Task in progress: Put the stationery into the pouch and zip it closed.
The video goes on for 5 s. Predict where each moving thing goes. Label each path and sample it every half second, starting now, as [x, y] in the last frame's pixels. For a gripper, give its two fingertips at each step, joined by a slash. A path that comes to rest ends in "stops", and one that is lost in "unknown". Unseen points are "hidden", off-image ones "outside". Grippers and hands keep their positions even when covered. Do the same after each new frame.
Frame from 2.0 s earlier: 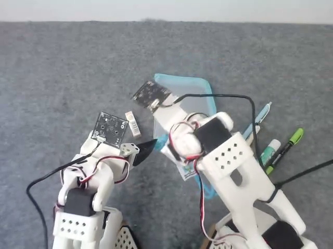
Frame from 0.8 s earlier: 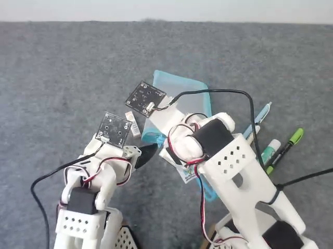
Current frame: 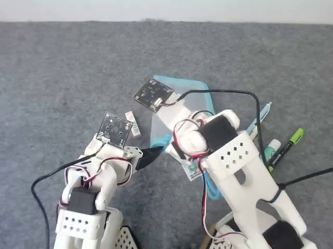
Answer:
blue mesh zipper pouch: [183, 113] [184, 114] [177, 111] [169, 108] [166, 109] [167, 110] [167, 110] [166, 110] [164, 103] [169, 112] [171, 114]
left gripper: [163, 147]/[124, 135] [163, 147]/[124, 135] [145, 133]/[121, 132] [130, 124]/[117, 125] [125, 121]/[118, 123] [126, 122]/[120, 124] [126, 122]/[120, 124] [126, 122]/[120, 124] [127, 122]/[120, 124] [145, 129]/[120, 128] [146, 134]/[109, 129]
right gripper: [171, 137]/[175, 134] [170, 146]/[174, 143] [171, 146]/[175, 142] [204, 139]/[209, 137] [214, 130]/[227, 125] [199, 127]/[219, 118] [180, 127]/[199, 117] [160, 128]/[180, 115] [165, 120]/[172, 114] [169, 127]/[175, 122] [172, 130]/[178, 125]

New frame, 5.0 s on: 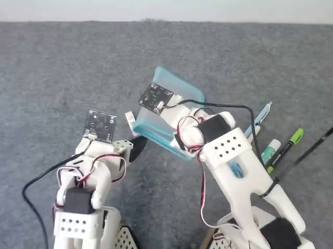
blue mesh zipper pouch: [171, 114] [176, 113] [181, 112] [181, 129] [180, 133] [175, 135] [167, 125] [163, 119] [159, 119] [156, 119] [155, 119]
green and white glue stick: [268, 153] [268, 153] [268, 153] [268, 153] [268, 153] [268, 153] [268, 153] hidden hidden [268, 156] [262, 145]
left gripper: [146, 134]/[109, 129] [147, 131]/[106, 128] [147, 128]/[102, 128] [147, 135]/[106, 131] [152, 142]/[120, 134] [147, 141]/[123, 134] [131, 132]/[125, 130] [126, 130]/[120, 127] [123, 129]/[119, 126] [121, 129]/[117, 124] [120, 129]/[116, 123]
right gripper: [172, 130]/[178, 125] [175, 125]/[181, 120] [177, 120]/[183, 116] [164, 139]/[170, 134] [163, 141]/[169, 136] [163, 140]/[169, 135] [181, 130]/[193, 123] [211, 127]/[230, 122] [234, 134]/[250, 133] [256, 141]/[270, 144] [259, 133]/[272, 137]

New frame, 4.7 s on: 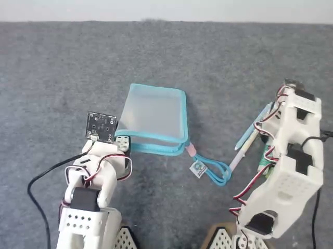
green and white glue stick: [268, 156] [257, 139] [247, 121] [210, 120] [177, 115] [150, 129] [150, 134] [161, 132] [174, 129] hidden hidden
right gripper: [265, 144]/[278, 148] [255, 126]/[268, 129] [245, 109]/[259, 110] [199, 112]/[214, 108] [165, 107]/[177, 100] [135, 122]/[145, 112] [132, 128]/[142, 116] [143, 125]/[153, 115] [156, 122]/[165, 112] [210, 128]/[220, 124] [264, 135]/[274, 136]

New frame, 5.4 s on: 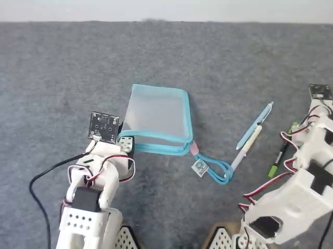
blue mesh zipper pouch: [158, 120] [158, 119] [158, 120] [158, 120] [158, 120] [158, 120] [155, 118] [152, 117] [149, 115] [149, 111] [152, 107]
green and white glue stick: hidden hidden hidden hidden [310, 152] [280, 133] [237, 143] [195, 153] [161, 154] [166, 122] [149, 102]
left gripper: [125, 129]/[122, 122] [125, 129]/[122, 122] [125, 129]/[122, 123] [125, 129]/[122, 123] [125, 129]/[122, 123] [125, 129]/[122, 123] [122, 128]/[119, 121] [119, 126]/[115, 120] [117, 125]/[114, 119] [120, 128]/[117, 122] [125, 129]/[121, 124]
right gripper: [306, 140]/[317, 146] [307, 152]/[318, 158] [312, 157]/[326, 165] [308, 159]/[325, 167] [304, 152]/[317, 153] [275, 133]/[287, 132] [233, 144]/[243, 140] [191, 155]/[199, 148] [158, 157]/[164, 148] [160, 125]/[167, 116] [146, 112]/[161, 99]

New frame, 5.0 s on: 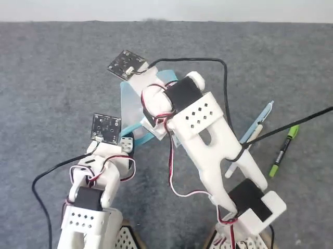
blue mesh zipper pouch: [152, 107] [162, 116] [161, 118] [161, 118] [161, 118] [161, 118] [159, 117] [154, 116] [153, 116] [154, 111] [158, 111]
green and white glue stick: [149, 102] [149, 96] [151, 96] [151, 96] [151, 96] [151, 96] [152, 95] [155, 91] [155, 91] [148, 87] [150, 86]
green and black highlighter: [284, 149] [284, 149] [284, 149] hidden [274, 144] [229, 131] [193, 139] [176, 159] [184, 153] [174, 123] [170, 113]
left gripper: [125, 129]/[121, 124] [130, 129]/[126, 123] [130, 129]/[126, 123] [130, 129]/[126, 123] [130, 129]/[126, 123] [130, 129]/[126, 123] [126, 127]/[123, 121] [120, 123]/[117, 117] [119, 122]/[116, 116] [129, 127]/[125, 122] [132, 129]/[129, 124]
right gripper: [146, 112]/[161, 99] [204, 102]/[225, 94] [275, 128]/[296, 133] [264, 151]/[288, 154] [266, 147]/[278, 149] [227, 133]/[234, 131] [191, 141]/[197, 137] [173, 161]/[177, 156] [179, 152]/[184, 147] [170, 123]/[176, 118] [186, 129]/[196, 125]

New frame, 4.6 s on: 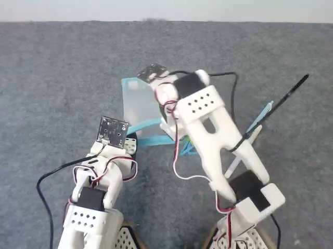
blue mesh zipper pouch: [155, 110] [158, 112] [162, 114] [165, 115] [165, 115] [165, 115] [163, 115] [161, 115] [158, 115] [158, 111] [158, 109]
green and white glue stick: [146, 86] [151, 86] [155, 87] [159, 88] [159, 88] [159, 88] [159, 88] [158, 87] [157, 87] [151, 84] [149, 84]
green and black highlighter: [171, 116] [169, 112] [167, 108] [165, 105] [165, 105] [165, 105] [165, 105] [163, 104] [162, 104] [158, 101] [157, 99]
white pen: [243, 151] [243, 151] [243, 151] [243, 151] [239, 151] [234, 130] [221, 124] [202, 133] [184, 143] [178, 121] [162, 111]
light blue pen: [255, 126] [255, 126] [255, 126] [252, 124] [238, 117] [227, 113] [223, 112] stops
right gripper: [167, 117]/[173, 112] [190, 132]/[202, 128] [213, 148]/[231, 144] [232, 160]/[253, 158] [232, 160]/[243, 159] [232, 137]/[239, 136] [220, 131]/[227, 128] [202, 139]/[208, 135] [184, 147]/[188, 142] [176, 123]/[183, 117] [170, 113]/[185, 103]

